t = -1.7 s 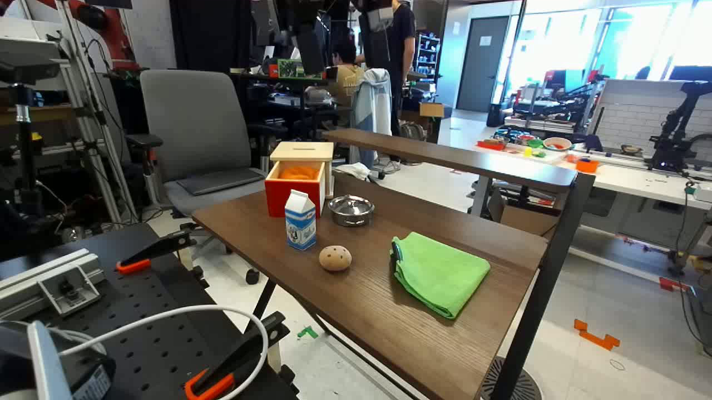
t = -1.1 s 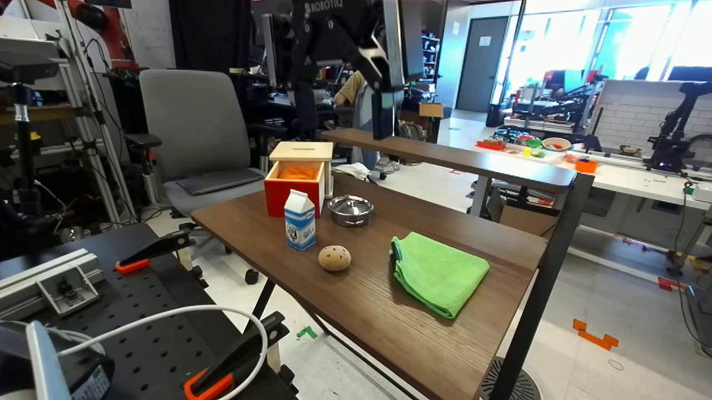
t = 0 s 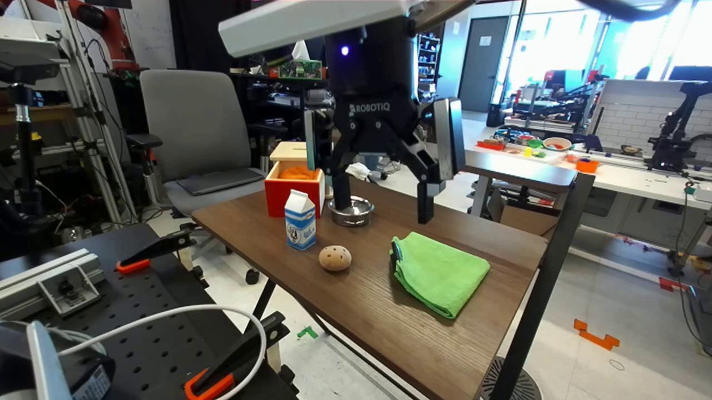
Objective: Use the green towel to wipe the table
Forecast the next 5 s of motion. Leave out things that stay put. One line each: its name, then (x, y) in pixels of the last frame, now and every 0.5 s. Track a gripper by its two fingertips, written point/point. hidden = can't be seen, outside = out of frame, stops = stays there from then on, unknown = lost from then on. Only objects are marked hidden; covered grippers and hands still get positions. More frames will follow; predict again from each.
green towel: (439, 272) (439, 272) (439, 272) (439, 272) (439, 272) (439, 272) (445, 268) (458, 259) (465, 248) (463, 241) (455, 245)
gripper: (423, 219)/(347, 208) (453, 263)/(382, 250) (476, 269)/(418, 257) (479, 269)/(420, 257) (467, 262)/(415, 245) (462, 279)/(411, 261) (463, 287)/(414, 269) (481, 276)/(433, 261) (485, 260)/(441, 248) (480, 261)/(438, 248) (476, 265)/(432, 250)

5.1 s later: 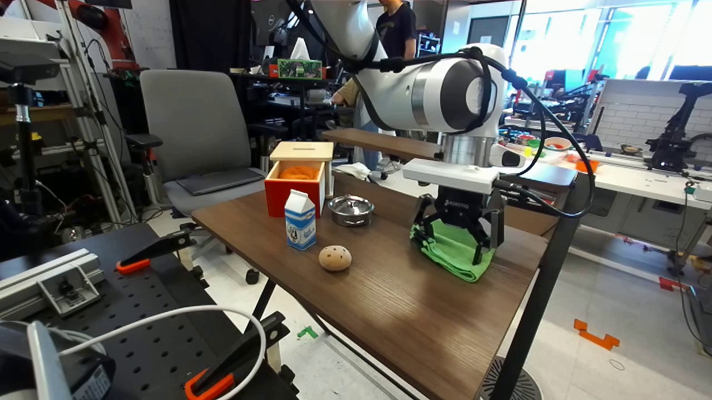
green towel: (454, 246) (439, 261) (437, 263) (436, 263) (443, 254) (457, 236) (452, 246) (445, 258) (437, 274) (419, 306) (417, 307)
gripper: (475, 266)/(430, 251) (463, 283)/(414, 265) (451, 309)/(395, 288) (457, 294)/(404, 276) (467, 268)/(421, 254) (477, 252)/(434, 241) (478, 249)/(437, 238) (475, 260)/(430, 249) (466, 296)/(411, 281) (451, 327)/(389, 306) (473, 272)/(408, 260)

